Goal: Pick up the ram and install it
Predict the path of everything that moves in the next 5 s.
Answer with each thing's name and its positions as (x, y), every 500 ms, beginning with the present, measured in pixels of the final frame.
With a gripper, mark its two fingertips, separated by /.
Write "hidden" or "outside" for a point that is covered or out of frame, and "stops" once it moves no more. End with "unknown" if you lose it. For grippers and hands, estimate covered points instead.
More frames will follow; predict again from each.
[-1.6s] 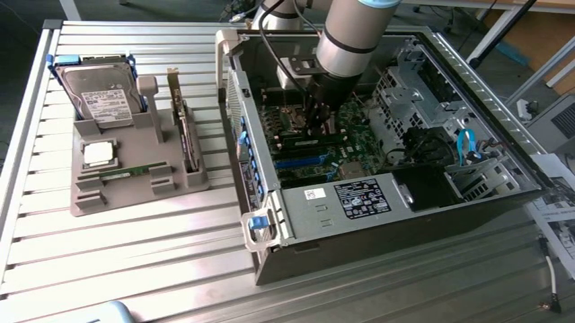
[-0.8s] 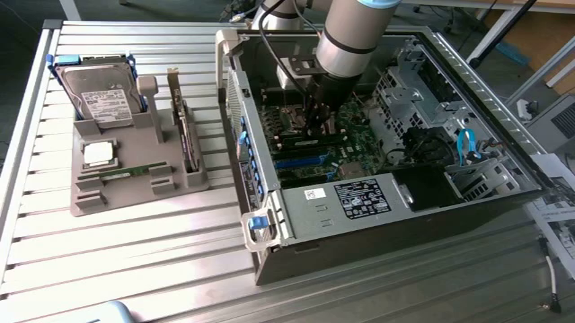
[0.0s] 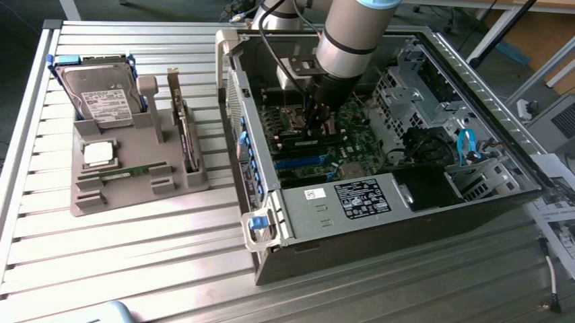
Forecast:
black robot gripper: (305, 133)/(309, 134) (305, 133)/(309, 134) (305, 133)/(309, 134) (306, 132)/(310, 133) (307, 129)/(311, 130) (308, 125)/(312, 126) (310, 122)/(313, 123) (312, 116)/(315, 117) (315, 109)/(319, 110) (318, 102)/(322, 103) (320, 96)/(324, 97)

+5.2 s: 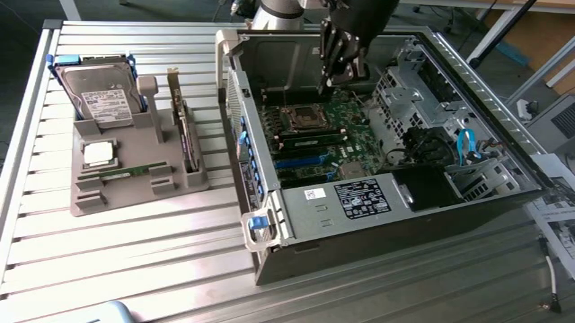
black robot gripper: (321, 94)/(324, 95) (321, 93)/(325, 94) (324, 92)/(328, 93) (329, 92)/(332, 92) (332, 91)/(336, 92) (336, 91)/(339, 91) (339, 90)/(343, 91) stops

